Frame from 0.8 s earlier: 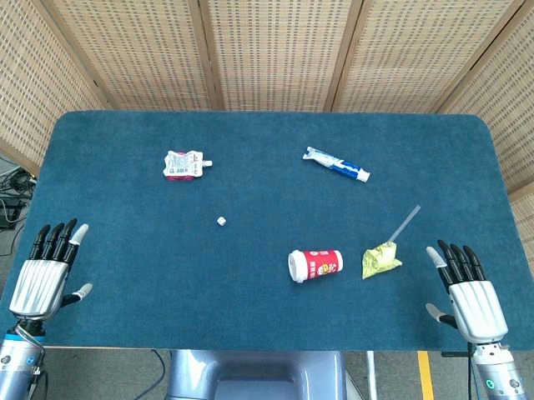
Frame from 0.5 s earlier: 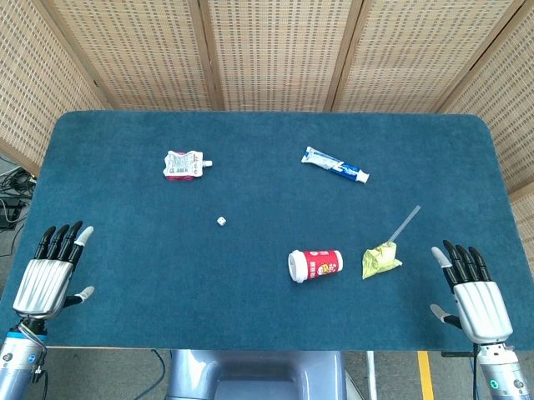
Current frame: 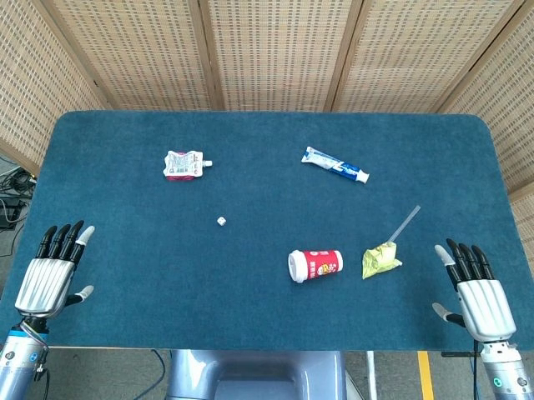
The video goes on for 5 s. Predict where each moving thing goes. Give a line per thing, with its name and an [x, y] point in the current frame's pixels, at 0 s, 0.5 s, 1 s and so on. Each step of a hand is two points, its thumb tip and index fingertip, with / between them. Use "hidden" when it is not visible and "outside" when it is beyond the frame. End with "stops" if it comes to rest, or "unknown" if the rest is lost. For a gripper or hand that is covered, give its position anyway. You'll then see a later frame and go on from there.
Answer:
small white die: [221, 221] [221, 221] [221, 221] [221, 221] [221, 221] [221, 221] [221, 221] [221, 217] [218, 218] [200, 241] [179, 260]
left robot hand: [92, 288]/[93, 227] [118, 250]/[126, 198] [173, 227]/[186, 197] [194, 228]/[209, 203] [209, 230]/[225, 207] [216, 229]/[231, 210] [220, 226]/[232, 212] [220, 221]/[230, 210] [211, 216]/[225, 199] [201, 219]/[223, 186] [183, 225]/[202, 177]
right robot hand: [434, 305]/[437, 247] [441, 298]/[447, 240] [452, 290]/[464, 231] [457, 288]/[472, 229] [462, 286]/[479, 227] [462, 285]/[480, 227] [463, 283]/[481, 226] [460, 284]/[478, 226] [457, 288]/[474, 229] [455, 291]/[472, 231] [456, 292]/[470, 232]

